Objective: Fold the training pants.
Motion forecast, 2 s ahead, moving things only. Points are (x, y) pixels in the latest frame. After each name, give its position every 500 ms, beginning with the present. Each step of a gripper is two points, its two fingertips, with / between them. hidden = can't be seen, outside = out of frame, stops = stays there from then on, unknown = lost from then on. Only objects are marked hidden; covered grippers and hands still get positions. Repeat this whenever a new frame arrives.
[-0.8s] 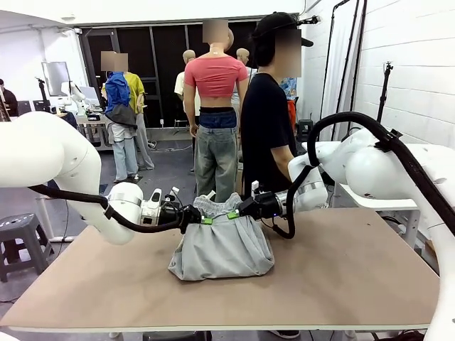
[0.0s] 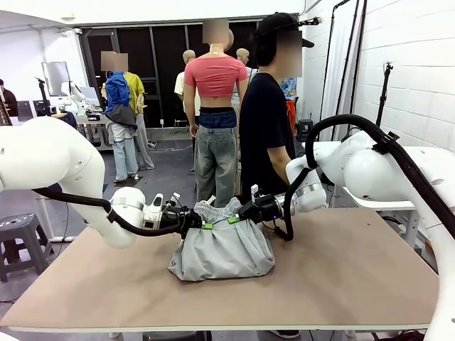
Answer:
robot's left gripper: (212, 228)/(212, 229) (208, 225)/(204, 233) (190, 215)/(182, 231) (171, 201)/(163, 218) (173, 206)/(166, 223)
robot's right gripper: (229, 224)/(228, 222) (238, 225)/(235, 215) (260, 219)/(252, 205) (270, 202)/(262, 188) (269, 207)/(261, 193)

